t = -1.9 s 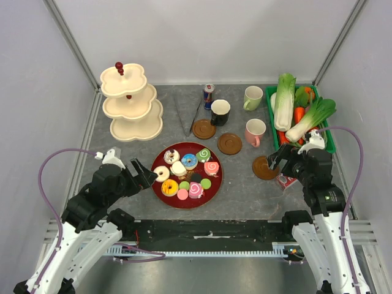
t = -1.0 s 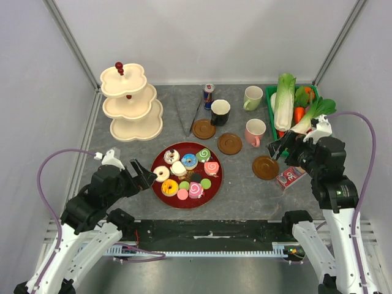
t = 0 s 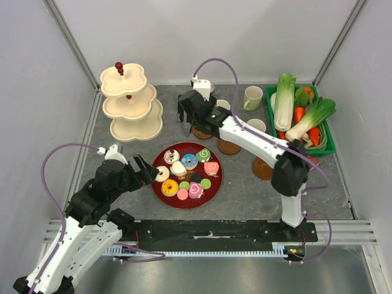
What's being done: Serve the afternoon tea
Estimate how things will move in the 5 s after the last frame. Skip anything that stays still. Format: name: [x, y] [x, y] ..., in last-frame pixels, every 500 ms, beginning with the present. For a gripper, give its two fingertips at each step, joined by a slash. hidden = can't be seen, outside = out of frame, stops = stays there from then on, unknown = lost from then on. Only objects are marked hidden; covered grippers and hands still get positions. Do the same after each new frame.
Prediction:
metal tongs: [188, 115] [188, 115] [188, 115] [188, 115] [188, 115] [187, 113] [185, 106] [187, 95] [193, 117] [192, 120] [195, 125]
robot's left gripper: [140, 177]/[157, 170] [141, 178]/[159, 171] [141, 179]/[159, 171] [141, 178]/[159, 171] [141, 177]/[159, 170] [141, 177]/[158, 170] [142, 176]/[159, 170] [159, 164]/[172, 163] [188, 152]/[193, 153] [198, 145]/[202, 146] [199, 140]/[202, 143]
robot's right gripper: [186, 112]/[207, 112] [181, 108]/[200, 109] [188, 108]/[204, 110] [191, 108]/[201, 109] [196, 105]/[200, 107] [199, 105]/[199, 105] [196, 99]/[196, 99] [193, 87]/[193, 87] [199, 108]/[199, 108] [196, 113]/[196, 113] [196, 120]/[196, 120]

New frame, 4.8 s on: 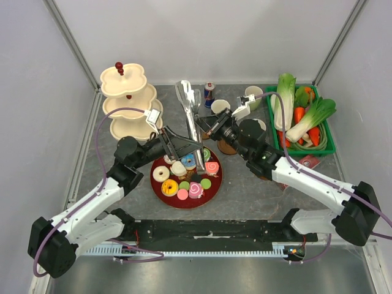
metal tongs: [194, 124] [197, 127] [198, 129] [198, 129] [197, 132] [192, 141] [182, 161] [167, 172] [156, 178] [154, 181] [154, 183]
robot's left gripper: [199, 141]/[202, 143] [202, 140]/[203, 141] [205, 139]/[205, 141] [205, 140]/[206, 141] [205, 141]/[206, 141] [201, 150]/[202, 150] [182, 165]/[189, 163] [161, 180]/[171, 178] [146, 184]/[158, 182] [143, 188]/[157, 185] [146, 192]/[160, 189]
robot's right gripper: [195, 118]/[195, 118] [198, 121]/[198, 121] [197, 120]/[197, 120] [199, 120]/[199, 120] [196, 120]/[199, 122] [199, 109]/[211, 116] [238, 121]/[254, 130] [244, 138]/[263, 145] [245, 144]/[265, 149] [244, 146]/[264, 151] [245, 147]/[265, 152]

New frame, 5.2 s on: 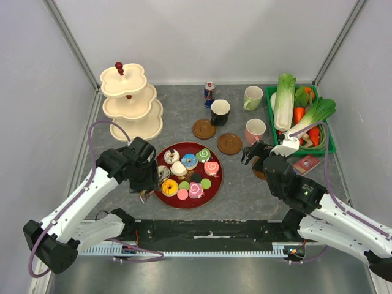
metal tongs: [154, 184] [156, 183] [154, 174] [144, 153] [127, 137] [127, 134] [126, 132] [124, 138] [159, 158] [161, 166] [164, 164]
plain white donut: [161, 174] [162, 173] [159, 163] [146, 142] hidden hidden hidden [124, 127] stops
robot's left gripper: [145, 192]/[159, 189] [149, 190]/[162, 187] [148, 181]/[158, 179] [139, 159]/[148, 153] [127, 149]/[133, 142] [124, 145]/[131, 137] [124, 144]/[133, 134] [124, 150]/[135, 140] [152, 167]/[163, 161] [152, 175]/[165, 171] [157, 173]/[169, 168]
robot's right gripper: [245, 147]/[265, 153] [245, 147]/[266, 153] [248, 146]/[268, 152] [250, 146]/[271, 152] [252, 147]/[272, 153] [257, 146]/[277, 153] [258, 147]/[279, 154] [261, 147]/[281, 155] [262, 147]/[282, 155] stops

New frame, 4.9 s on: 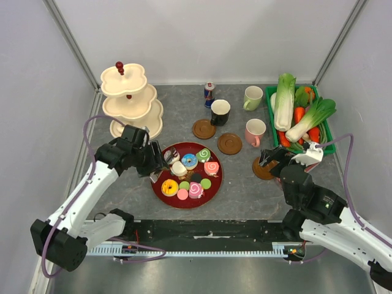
metal tongs: [164, 164] [165, 163] [167, 162] [163, 157] [153, 145] [141, 134] [141, 132] [141, 131] [141, 137] [173, 157] [178, 165]
chocolate-drizzled donut: [171, 156] [171, 156] [172, 156] [168, 150] [154, 135] [140, 125] [142, 126] stops
robot's left gripper: [156, 173]/[169, 168] [158, 172]/[171, 167] [160, 170]/[172, 166] [161, 167]/[171, 163] [150, 155]/[159, 151] [140, 141]/[148, 136] [141, 142]/[149, 136] [140, 141]/[150, 133] [140, 147]/[150, 139] [168, 164]/[180, 162] [166, 168]/[179, 171]

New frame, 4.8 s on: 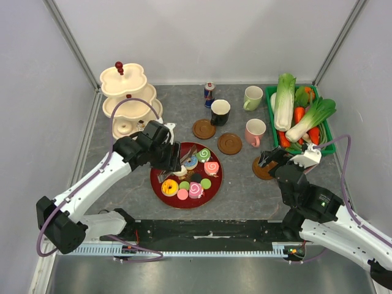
metal tongs: [178, 164] [179, 168] [179, 169] [178, 164] [167, 148] [158, 132] [156, 126] [155, 124] stops
robot's left gripper: [168, 167]/[180, 169] [168, 170]/[181, 174] [169, 170]/[181, 175] [169, 166]/[179, 169] [163, 150]/[174, 151] [156, 138]/[166, 135] [155, 133]/[164, 129] [154, 132]/[162, 128] [150, 130]/[159, 126] [151, 130]/[161, 125] [151, 128]/[161, 123]

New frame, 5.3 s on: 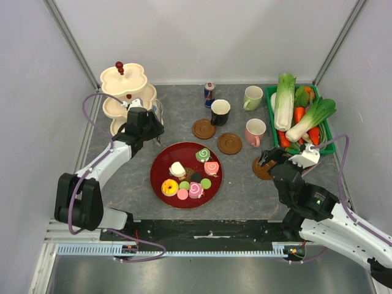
metal tongs: [155, 123] [160, 137] [163, 162] [159, 184] [160, 189] [160, 190] [151, 174] [137, 157] [114, 137] [112, 122] [116, 119]
yellow frosted donut: [170, 187] [170, 187] [170, 187] [170, 187] [170, 187] [167, 184] [152, 161] [143, 146] hidden hidden hidden
robot's left gripper: [152, 132]/[162, 127] [157, 144]/[167, 140] [156, 168]/[168, 165] [148, 191]/[161, 189] [151, 196]/[165, 195] [153, 198]/[165, 197] [147, 185]/[158, 183] [129, 165]/[139, 159] [115, 148]/[121, 140] [116, 133]/[120, 124] [121, 128]/[125, 119]

